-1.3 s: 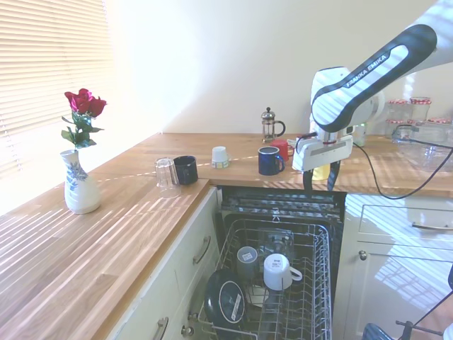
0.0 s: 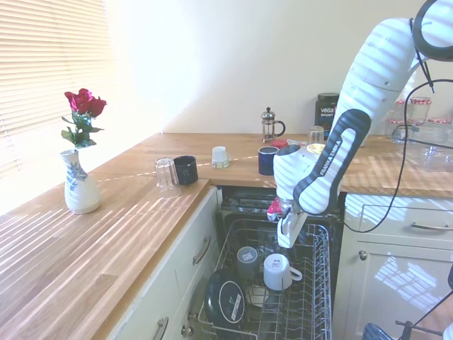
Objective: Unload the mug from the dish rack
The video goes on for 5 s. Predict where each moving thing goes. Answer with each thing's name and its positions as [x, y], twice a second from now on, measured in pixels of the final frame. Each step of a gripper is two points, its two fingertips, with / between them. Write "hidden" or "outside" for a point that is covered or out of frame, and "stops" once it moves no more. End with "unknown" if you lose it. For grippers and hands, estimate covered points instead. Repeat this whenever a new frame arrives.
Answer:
white mug: [279, 272] [279, 272] [279, 272] [279, 272] [279, 272] [275, 270] [275, 269] [276, 269] [275, 269] [272, 258] [272, 228]
gripper: [304, 243]/[296, 260] [291, 250]/[287, 267] [293, 258]/[291, 274] [291, 263]/[290, 281] [295, 264]/[294, 282] [290, 266]/[287, 284] [289, 269]/[285, 284] [293, 273]/[291, 280] [291, 276]/[290, 277] [289, 267]/[289, 268] [287, 251]/[287, 251]

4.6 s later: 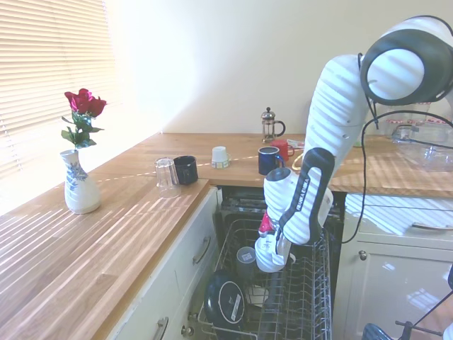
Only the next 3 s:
white mug: [272, 254] [272, 221] [271, 188] [271, 162] [269, 166] [272, 165] [274, 164]
gripper: [288, 262]/[288, 263] [287, 245]/[286, 245] [291, 201]/[290, 201] [286, 170]/[286, 170] [283, 174]/[283, 174] [286, 173]/[286, 173] [287, 174]/[287, 174]

